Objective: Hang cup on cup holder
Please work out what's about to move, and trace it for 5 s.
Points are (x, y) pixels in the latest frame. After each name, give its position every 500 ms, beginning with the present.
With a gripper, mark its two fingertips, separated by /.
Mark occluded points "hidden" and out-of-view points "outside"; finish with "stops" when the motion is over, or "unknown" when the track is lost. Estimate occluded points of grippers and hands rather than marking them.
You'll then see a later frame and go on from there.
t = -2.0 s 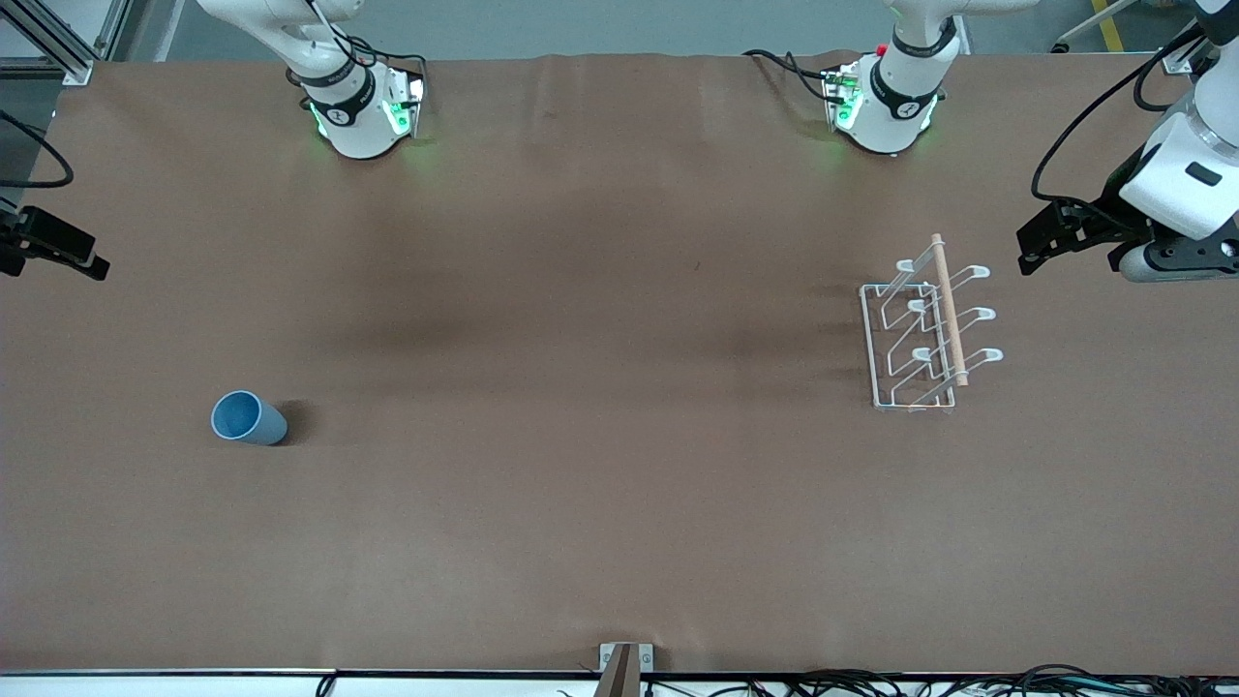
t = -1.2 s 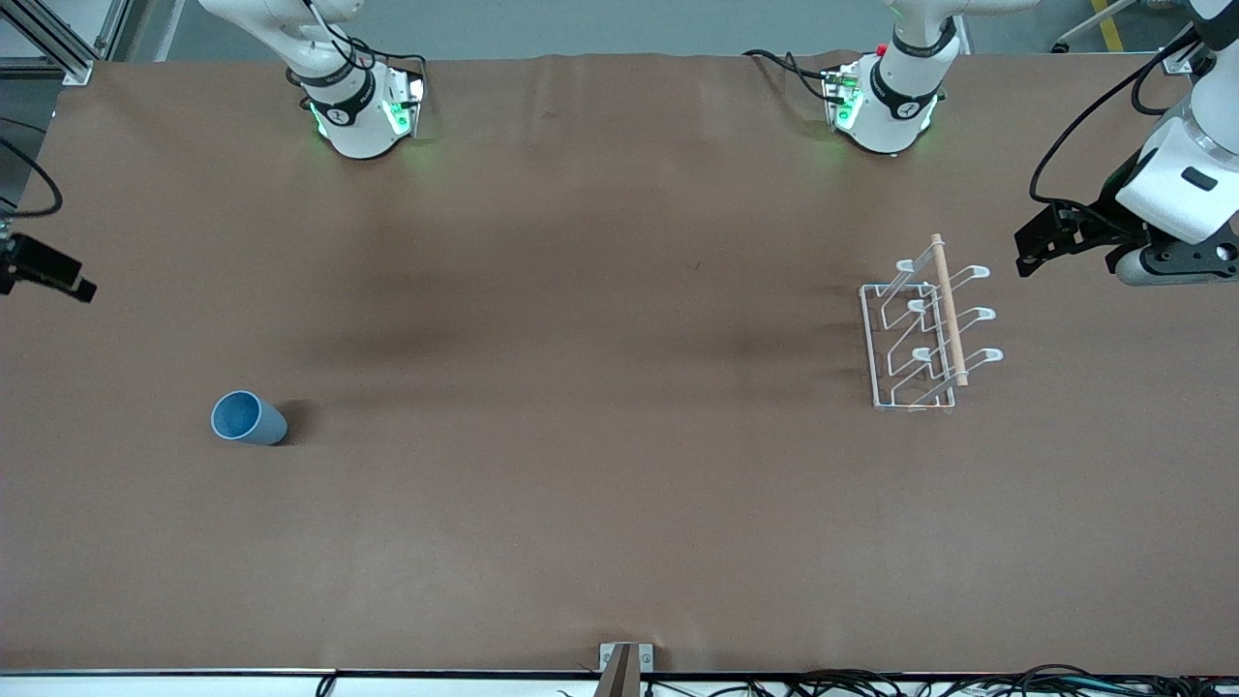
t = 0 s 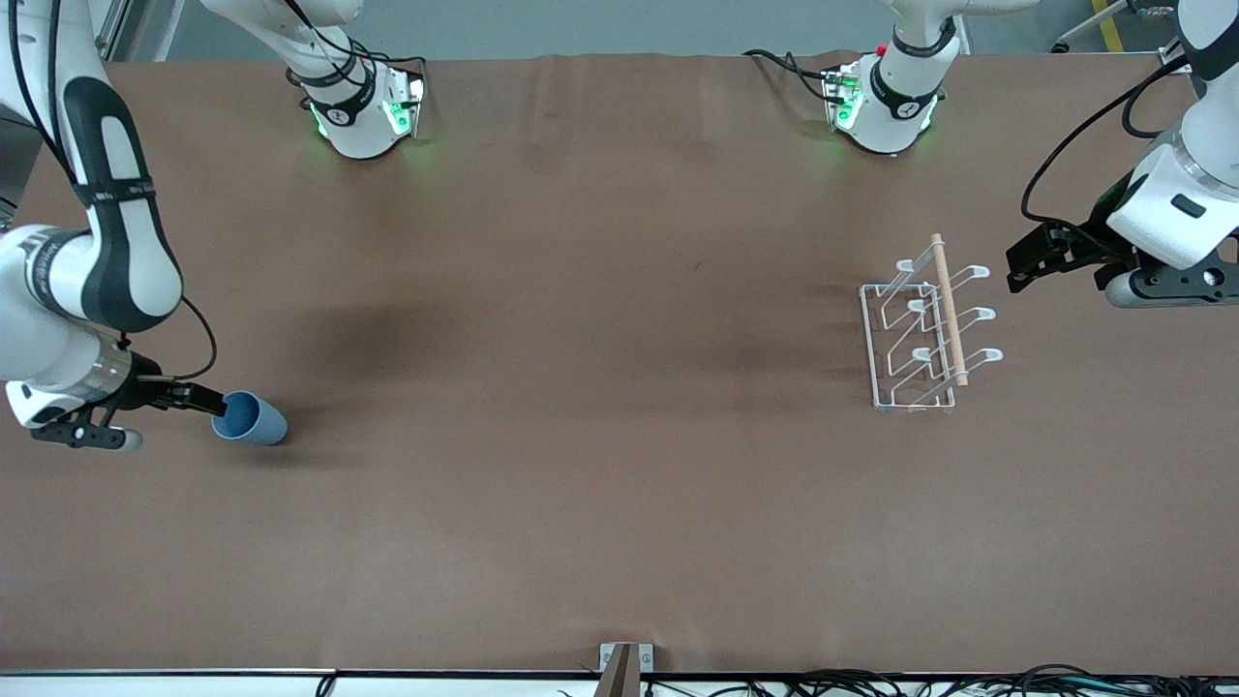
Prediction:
blue cup: (248, 418) (248, 418) (254, 417) (309, 408) (405, 393) (500, 378) (538, 336) (573, 293) (586, 275) stops
robot's left gripper: (1014, 287)/(1094, 284) (1014, 287)/(1094, 284) (1010, 290)/(1089, 288) (1001, 292)/(1080, 290) (997, 294)/(1076, 293) (914, 289)/(994, 299) (775, 235)/(850, 262) (688, 186)/(750, 225) (636, 184)/(682, 236) (601, 214)/(636, 270) (588, 225)/(619, 281)
robot's right gripper: (169, 403)/(220, 410) (200, 408)/(244, 413) (239, 410)/(244, 411) (251, 400)/(253, 400) (372, 391)/(374, 392) (493, 374)/(494, 374) (553, 309)/(554, 309) (566, 285)/(567, 284) (580, 276)/(581, 275) stops

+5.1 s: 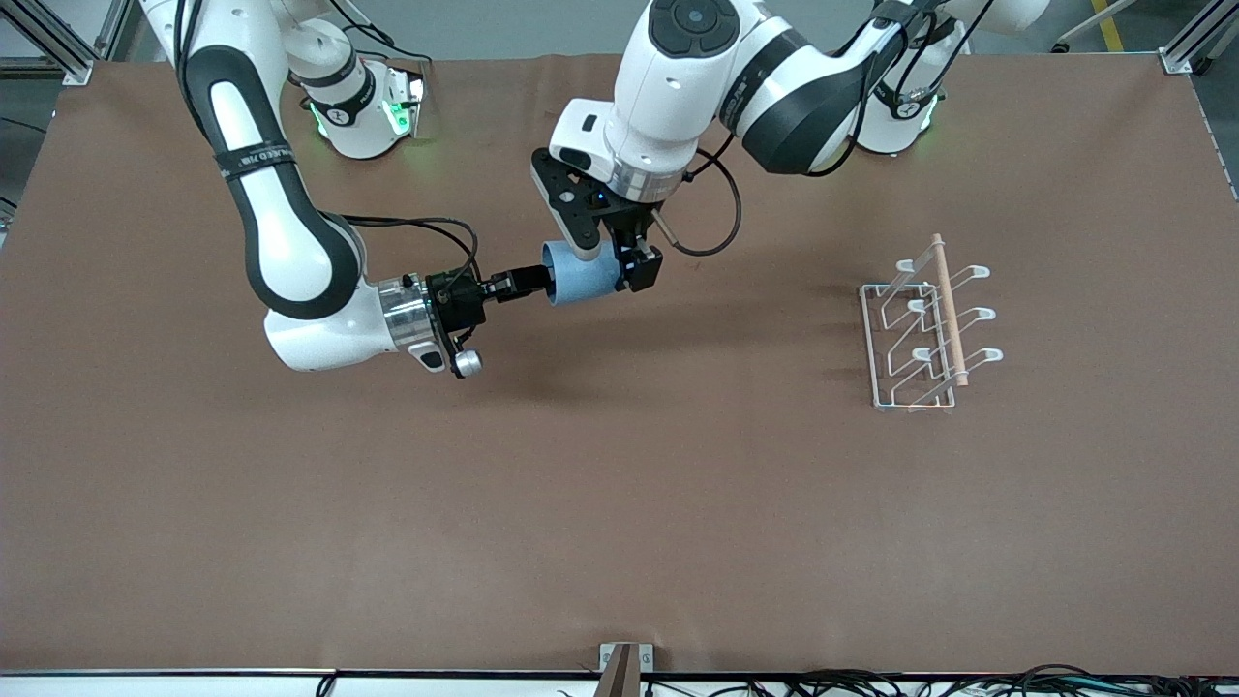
blue cup: (589, 271) (589, 271) (589, 271) (697, 283) (811, 295) (925, 307) (941, 333) (953, 349) (945, 352) (941, 352) hidden
robot's left gripper: (588, 230)/(618, 286) (581, 253)/(605, 303) (585, 256)/(607, 300) (691, 249)/(720, 291) (851, 257)/(887, 294) (923, 291)/(954, 328) (947, 313)/(963, 358) (968, 327)/(976, 375) (959, 330)/(967, 376) (951, 324)/(966, 377) (940, 314)/(975, 363)
robot's right gripper: (580, 267)/(581, 266) (580, 267)/(581, 267) (580, 268)/(581, 267) (561, 276)/(568, 270) (471, 319)/(490, 311) (324, 348)/(359, 338) (148, 352)/(211, 340) (17, 340)/(97, 332) outside/(26, 311) outside outside/(33, 220)

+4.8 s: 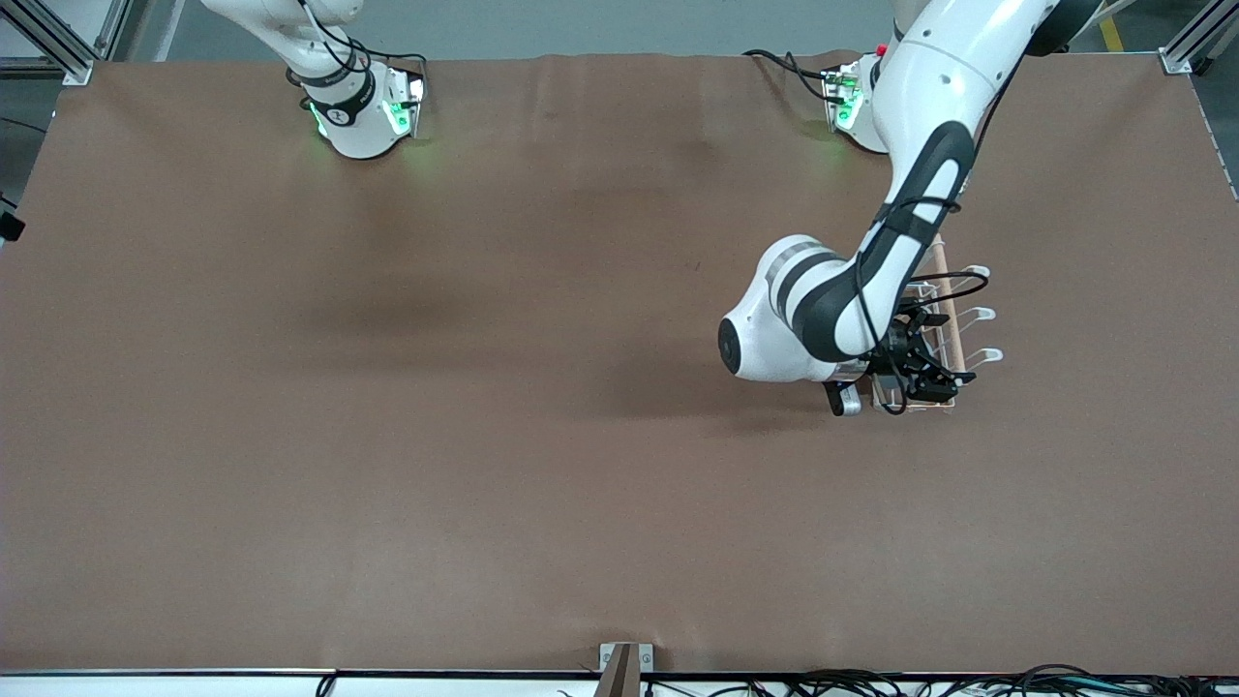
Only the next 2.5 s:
robot's left gripper: (947, 321)/(972, 374) (916, 287)/(977, 317) (926, 275)/(1014, 282) (979, 296)/(1072, 295) (1022, 279)/(1113, 272) (1000, 247)/(1083, 239)
robot's right gripper: outside/(17, 233) outside/(59, 220) outside/(62, 230) outside/(72, 235) outside/(77, 237) outside/(81, 241)

